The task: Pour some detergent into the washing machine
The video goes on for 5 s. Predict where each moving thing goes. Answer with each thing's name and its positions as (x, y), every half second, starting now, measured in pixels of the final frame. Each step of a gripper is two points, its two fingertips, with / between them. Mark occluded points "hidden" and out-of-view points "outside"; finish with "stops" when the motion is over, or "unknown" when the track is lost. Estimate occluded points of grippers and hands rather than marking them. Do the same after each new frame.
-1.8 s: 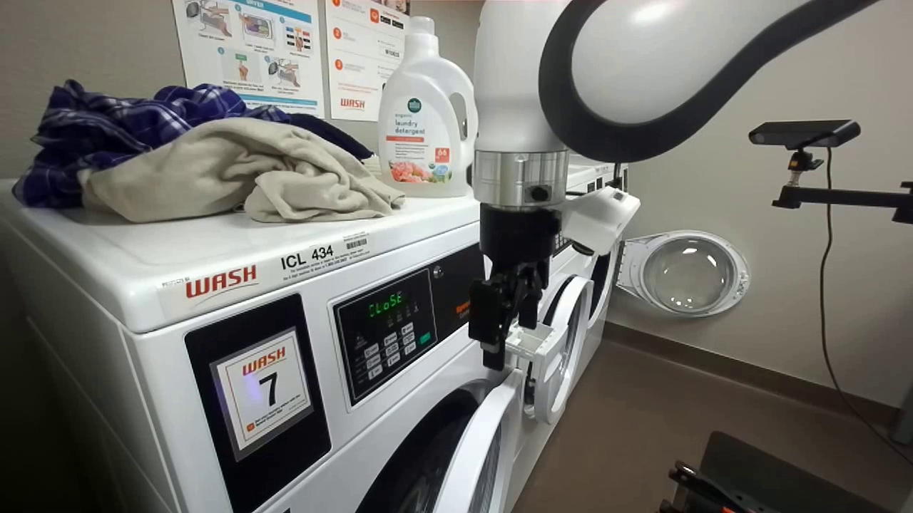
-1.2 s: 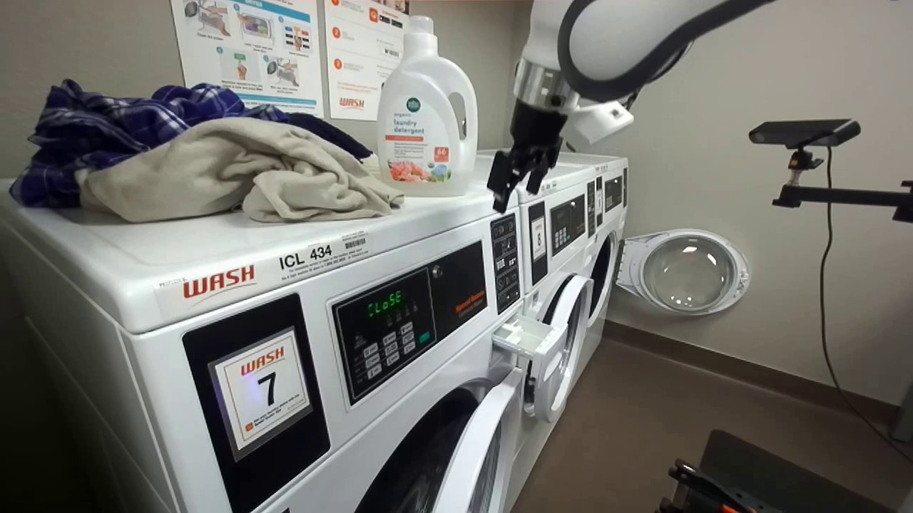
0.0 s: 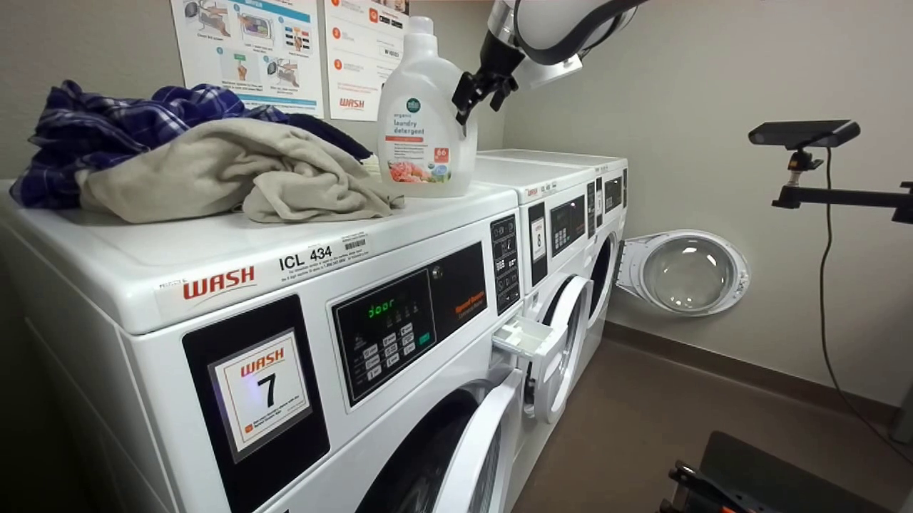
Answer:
white laundry detergent bottle: (427, 120) (420, 120) (415, 119) (412, 117) (414, 113) (416, 109) (421, 105) (435, 100) (461, 102) (484, 95) (508, 99)
gripper: (492, 106)/(461, 119) (488, 110)/(458, 125) (470, 118)/(450, 128) (457, 121)/(448, 126) (458, 123)/(448, 126) (455, 111)/(445, 113) (458, 91)/(448, 93) (467, 84)/(459, 87) (488, 80)/(482, 84) (515, 68)/(509, 72) (534, 73)/(529, 76)

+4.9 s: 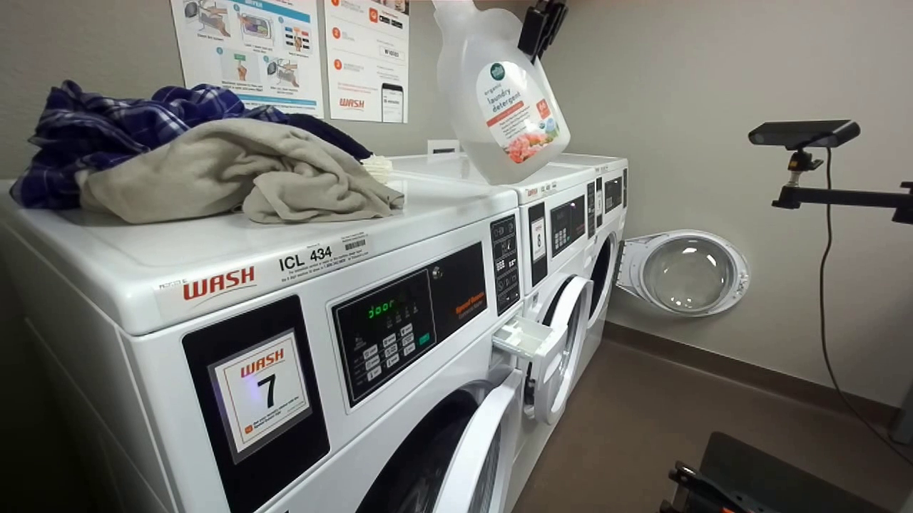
white laundry detergent bottle: (501, 90) (527, 125) (551, 161) (566, 204) (580, 235) (598, 242) (623, 237) (644, 224) (636, 212) (620, 198) (612, 192)
gripper: (528, 69)/(523, 72) (552, 89)/(549, 92) (571, 130)/(568, 135) (580, 169)/(578, 175) (589, 198)/(588, 205) (600, 201)/(600, 208) (621, 195)/(624, 202) (629, 185)/(636, 192) (608, 179)/(617, 185) (581, 170)/(591, 175) (572, 161)/(583, 166)

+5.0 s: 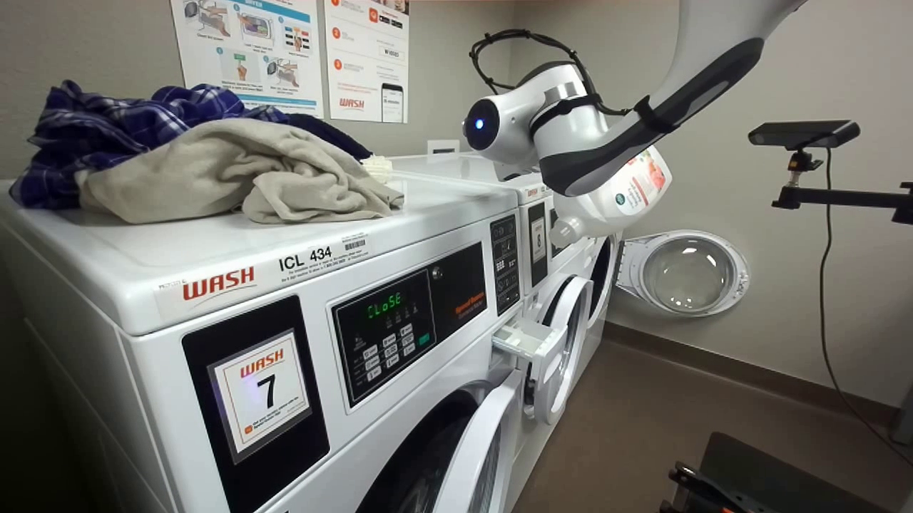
white laundry detergent bottle: (612, 192) (613, 195) (614, 203) (615, 212) (610, 219) (606, 222) (603, 221) (590, 210) (574, 204) (555, 200) (536, 197)
gripper: (572, 161)/(583, 166) (571, 163)/(582, 167) (574, 177)/(586, 181) (575, 184)/(586, 188) (571, 192)/(582, 197) (569, 193)/(580, 199) (568, 190)/(578, 195) (563, 178)/(572, 185) (572, 169)/(578, 178) (576, 166)/(577, 176) (548, 153)/(546, 161)

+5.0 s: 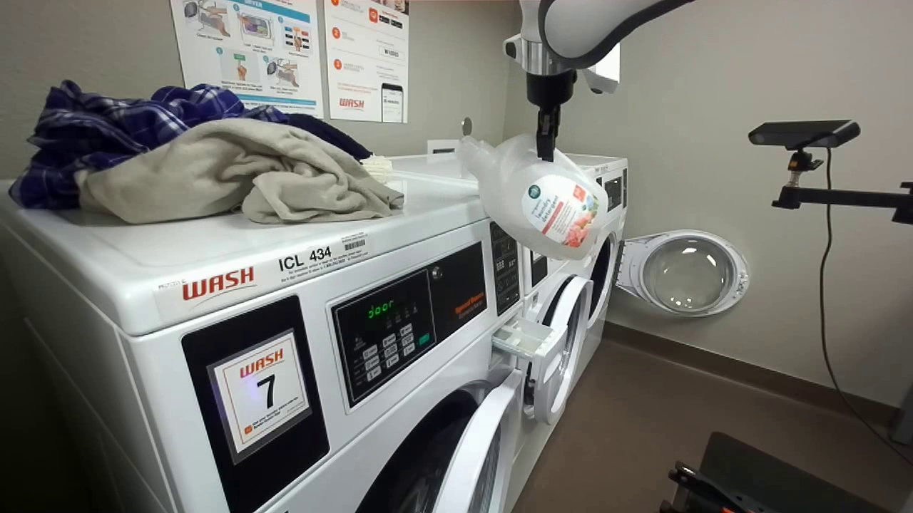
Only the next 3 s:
white laundry detergent bottle: (536, 197) (499, 149) (473, 133) (432, 112) (392, 100) (388, 117) (387, 117)
gripper: (548, 153)/(546, 161) (517, 113)/(512, 119) (495, 103)/(487, 106) (464, 99)/(454, 99) (432, 93)/(421, 93) (440, 121)/(426, 121) (458, 110)/(423, 109)

